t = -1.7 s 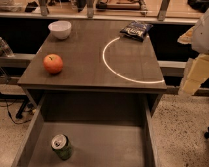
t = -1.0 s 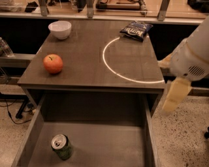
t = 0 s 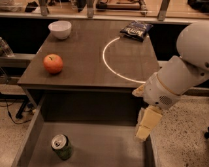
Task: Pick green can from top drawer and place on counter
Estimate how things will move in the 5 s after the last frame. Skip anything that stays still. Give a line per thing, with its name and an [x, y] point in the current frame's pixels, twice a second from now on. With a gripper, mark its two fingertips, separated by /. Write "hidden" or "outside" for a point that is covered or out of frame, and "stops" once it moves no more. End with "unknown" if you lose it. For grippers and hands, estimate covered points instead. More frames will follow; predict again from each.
green soda can: [62, 147] [62, 147] [62, 147] [62, 147] [62, 147] [62, 147] [62, 147] [62, 147] [62, 147] [60, 147] [56, 147]
robot gripper: [139, 140]/[133, 93] [128, 148]/[123, 100] [108, 153]/[105, 105] [89, 156]/[89, 109] [81, 157]/[82, 111] [78, 159]/[80, 112] [72, 157]/[75, 111] [70, 158]/[73, 113] [65, 159]/[69, 120] [58, 159]/[62, 127] [51, 157]/[54, 134]

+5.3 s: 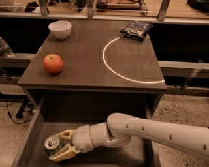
green soda can: [56, 149] [71, 136] [98, 116] [98, 103] [100, 67] [101, 57] [108, 42] [118, 43] [125, 50] stops
robot gripper: [50, 159]/[54, 136] [66, 146]/[70, 123] [91, 126]/[97, 102] [92, 112]/[99, 88] [92, 78]/[104, 50] [93, 66]/[105, 40] [100, 49]/[113, 28] [110, 46]/[122, 31] [118, 52]/[130, 40] [116, 51]/[129, 40] [116, 54]/[130, 40]

